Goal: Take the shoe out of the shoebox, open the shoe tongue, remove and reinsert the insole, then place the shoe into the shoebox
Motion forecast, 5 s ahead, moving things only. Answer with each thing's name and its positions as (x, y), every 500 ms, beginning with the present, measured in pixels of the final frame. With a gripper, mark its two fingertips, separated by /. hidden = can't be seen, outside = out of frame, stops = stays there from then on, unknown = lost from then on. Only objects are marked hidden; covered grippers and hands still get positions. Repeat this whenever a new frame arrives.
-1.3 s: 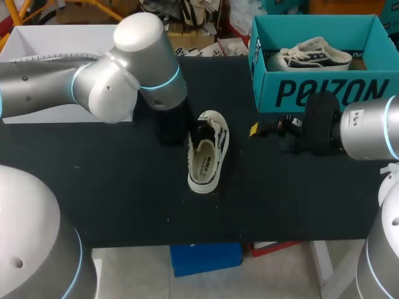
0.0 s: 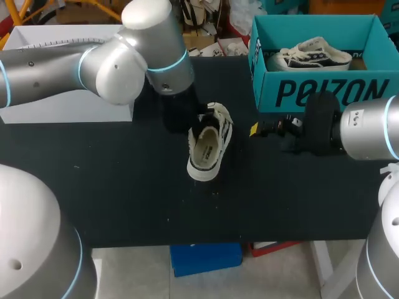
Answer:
black and white canvas sneaker: (209, 141) (202, 94) (185, 53) (131, 39) (84, 44) (73, 53) (66, 61) (64, 71) (63, 82) (65, 87) (65, 86)
robot's left gripper: (198, 138)/(198, 138) (202, 93)/(201, 94) (175, 53)/(174, 53) (123, 41)/(122, 41) (85, 50)/(85, 51) (80, 59)/(80, 60) (68, 65)/(68, 65) (63, 74)/(63, 75) (67, 91)/(66, 92) (69, 97)/(69, 97) (68, 93)/(68, 94)

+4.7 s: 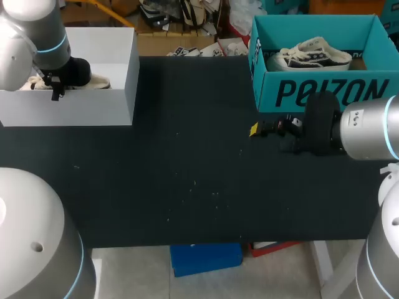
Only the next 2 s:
robot's left gripper: (69, 95)/(68, 96) (69, 92)/(69, 93) (70, 89)/(70, 89) (70, 82)/(69, 93) (71, 62)/(70, 71)

